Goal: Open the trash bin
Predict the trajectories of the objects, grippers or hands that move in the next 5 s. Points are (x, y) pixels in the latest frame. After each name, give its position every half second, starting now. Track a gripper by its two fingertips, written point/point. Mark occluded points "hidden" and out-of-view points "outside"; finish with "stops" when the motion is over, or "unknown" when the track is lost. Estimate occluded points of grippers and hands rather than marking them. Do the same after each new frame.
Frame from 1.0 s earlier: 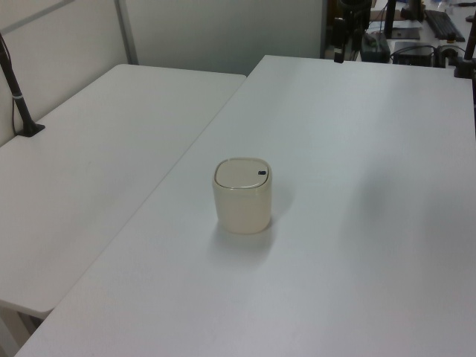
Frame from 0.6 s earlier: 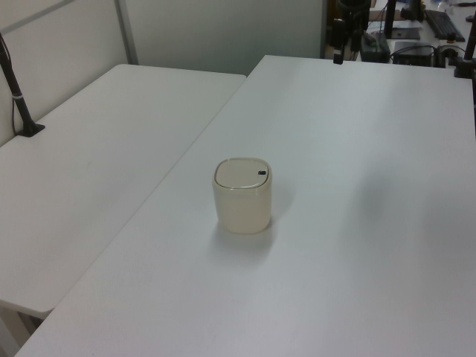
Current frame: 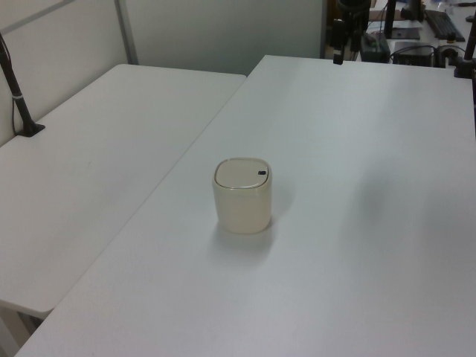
gripper: (354, 52)/(338, 64) (350, 52)/(338, 64) (318, 55)/(312, 62) (280, 96)/(279, 96) (268, 130)/(268, 131) (258, 159)/(257, 159) (257, 171)/(257, 171) (257, 173)/(257, 173) (264, 122)/(264, 122) (296, 87)/(296, 87) (329, 65)/(329, 65)

